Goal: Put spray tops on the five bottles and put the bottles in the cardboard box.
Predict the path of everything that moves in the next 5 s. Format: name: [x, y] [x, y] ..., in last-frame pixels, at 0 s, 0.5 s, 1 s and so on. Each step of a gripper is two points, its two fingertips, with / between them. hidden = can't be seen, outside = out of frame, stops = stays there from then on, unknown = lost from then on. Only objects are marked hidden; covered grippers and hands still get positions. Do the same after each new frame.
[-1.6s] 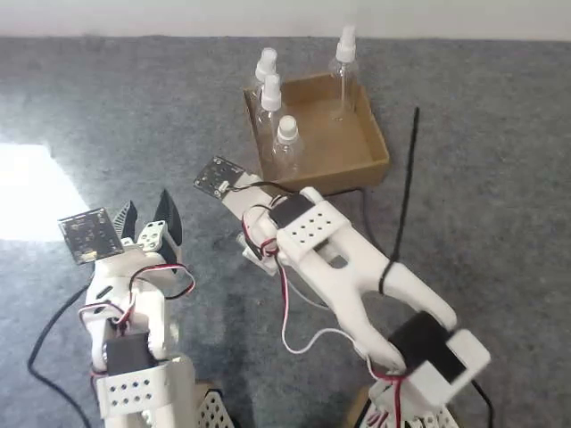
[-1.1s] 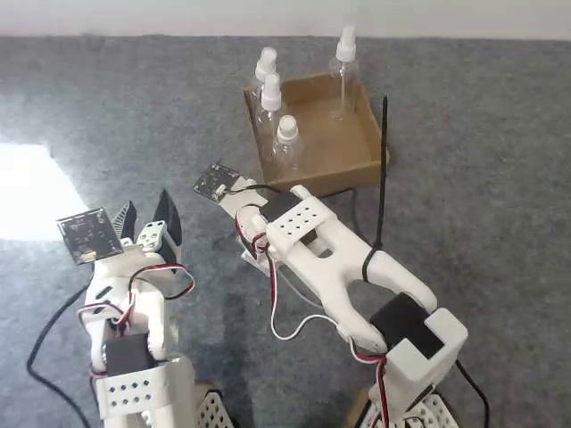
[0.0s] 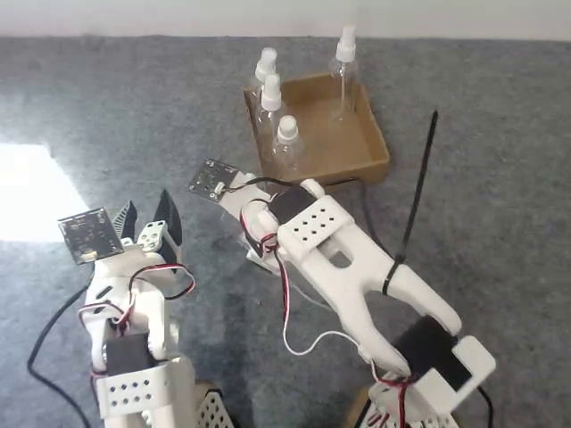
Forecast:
clear plastic bottle: hidden hidden hidden hidden [344, 269] [380, 238] [391, 222] [399, 221] [408, 226] hidden hidden
right gripper: [285, 271]/[317, 240] [293, 274]/[327, 247] [300, 277]/[336, 253] [308, 276]/[348, 260] [325, 262]/[369, 266] [364, 227]/[401, 252] [379, 206]/[411, 240] [391, 201]/[415, 239] [401, 210]/[417, 253] [401, 218]/[419, 259] [400, 232]/[429, 248]

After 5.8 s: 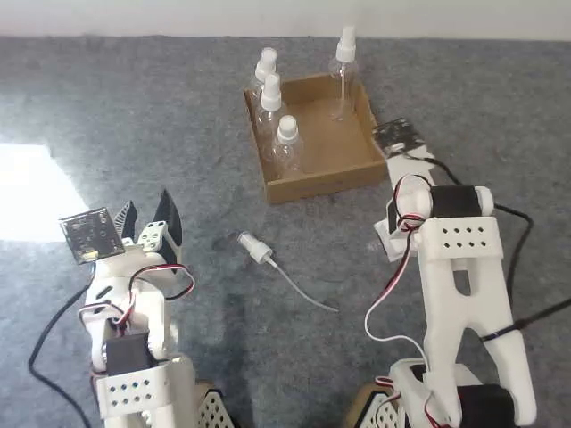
clear plastic bottle: [410, 241] [410, 241] [410, 241] hidden hidden hidden hidden [421, 265] hidden hidden hidden
right gripper: [398, 254]/[444, 230] [404, 258]/[439, 221] [413, 263]/[426, 219] [414, 263]/[418, 219] [415, 264]/[419, 222] [416, 263]/[433, 225] [417, 259]/[446, 228] [420, 263]/[449, 230] [420, 275]/[444, 239] [419, 289]/[438, 250] [417, 300]/[433, 259]

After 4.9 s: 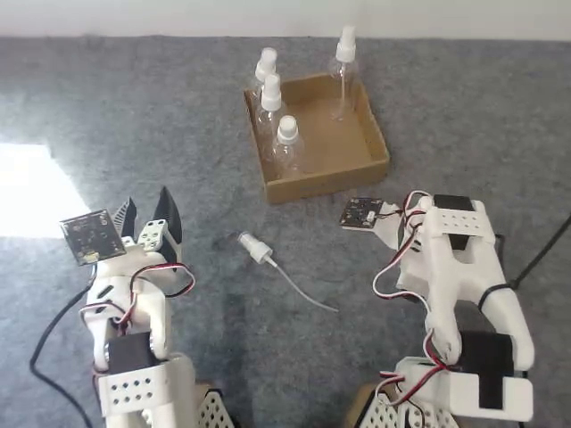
clear plastic bottle: hidden hidden hidden hidden hidden [356, 240] [361, 237] [378, 231] [385, 230] [393, 228] [393, 228]
left gripper: [130, 196]/[164, 185] [130, 196]/[164, 185] [130, 196]/[164, 185] [130, 196]/[164, 185] [130, 196]/[164, 185] [130, 196]/[164, 185] [130, 196]/[164, 185] [130, 196]/[164, 185] [113, 185]/[153, 174] [126, 201]/[168, 193] [155, 215]/[198, 208]
right gripper: [418, 300]/[434, 259] [417, 300]/[433, 258] [416, 300]/[432, 258] [416, 300]/[432, 258] [390, 288]/[422, 256] [350, 258]/[392, 236] [334, 231]/[380, 218] [352, 218]/[396, 209] [356, 213]/[400, 204] [365, 210]/[408, 203] [366, 210]/[408, 203]

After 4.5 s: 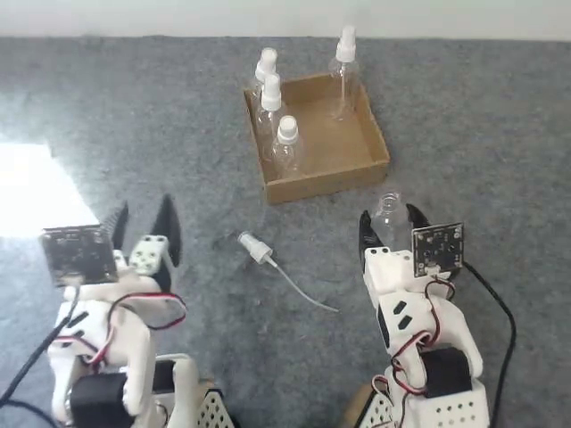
clear plastic bottle: [393, 228] [393, 228] [393, 227] [393, 226] [393, 226] [393, 226] [393, 226] [384, 230] [375, 232] [368, 233] [361, 235]
white spray top with tube: [278, 268] [278, 268] [278, 268] [278, 268] [278, 268] [278, 269] [254, 279] [241, 277] [230, 262] [219, 244] [212, 220]
left gripper: [126, 201]/[168, 193] [155, 215]/[198, 208] [184, 230]/[229, 224] [211, 237]/[254, 234] [229, 234]/[267, 237] [235, 237]/[272, 245] [238, 242]/[259, 247] [231, 237]/[247, 241] [216, 221]/[234, 222] [201, 201]/[220, 200] [185, 178]/[207, 173]
right gripper: [365, 210]/[408, 203] [366, 210]/[408, 203] [366, 209]/[409, 203] [367, 209]/[410, 202] [367, 209]/[410, 202] [367, 209]/[410, 202] [367, 209]/[410, 202] [357, 214]/[399, 207] [348, 218]/[389, 209] [341, 221]/[382, 210] [333, 225]/[373, 211]

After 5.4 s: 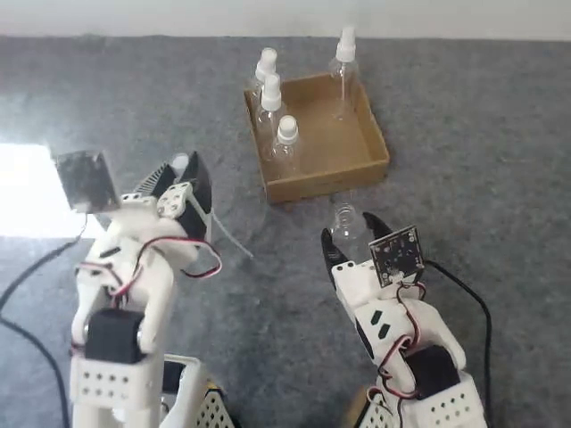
clear plastic bottle: [353, 237] [336, 253] [318, 269] [304, 282] [303, 283] [302, 282] [303, 268] [303, 263] stops
white spray top with tube: [206, 201] [197, 200] [188, 199] [188, 202] [227, 215] [243, 224] [270, 239] [276, 242] [285, 245] stops
left gripper: [171, 160]/[195, 151] [156, 165]/[182, 156] [141, 169]/[168, 162] [140, 173]/[167, 169] [192, 180]/[215, 178] [209, 185]/[235, 185] [247, 200]/[269, 204] [255, 203]/[276, 209] [262, 209]/[293, 217] [240, 198]/[276, 204] [220, 189]/[258, 192]
right gripper: [325, 228]/[364, 212] [308, 247]/[344, 226] [290, 266]/[323, 239] [276, 281]/[307, 250] [276, 282]/[306, 250] [275, 282]/[304, 249] [276, 267]/[307, 235] [272, 261]/[303, 229] stops

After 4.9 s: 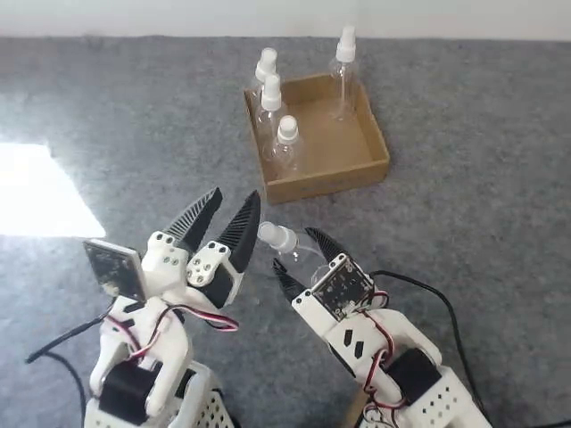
clear plastic bottle: [304, 260] [304, 260] [306, 260] [304, 258] [302, 254] [299, 248] [298, 245] [296, 241] [300, 238] [313, 235] [321, 234]
white spray top with tube: [288, 243] [288, 243] [291, 243] [288, 241] [286, 237] [287, 235] [294, 241] [301, 246] [310, 248] [321, 245] [328, 243]
left gripper: [218, 187]/[256, 190] [228, 196]/[265, 200] [246, 193]/[272, 201] [199, 181]/[227, 182] [186, 184]/[213, 182] [203, 191]/[229, 188] [207, 192]/[233, 191] [212, 193]/[237, 194] [209, 197]/[234, 199] [197, 207]/[220, 208] [189, 213]/[212, 214]
right gripper: [274, 258]/[306, 227] [274, 258]/[306, 227] [276, 258]/[308, 228] [274, 256]/[307, 226] [271, 250]/[304, 219] [268, 244]/[302, 213] [270, 246]/[304, 215] [272, 247]/[306, 217] [279, 246]/[313, 217] [292, 240]/[327, 215] [300, 237]/[335, 213]

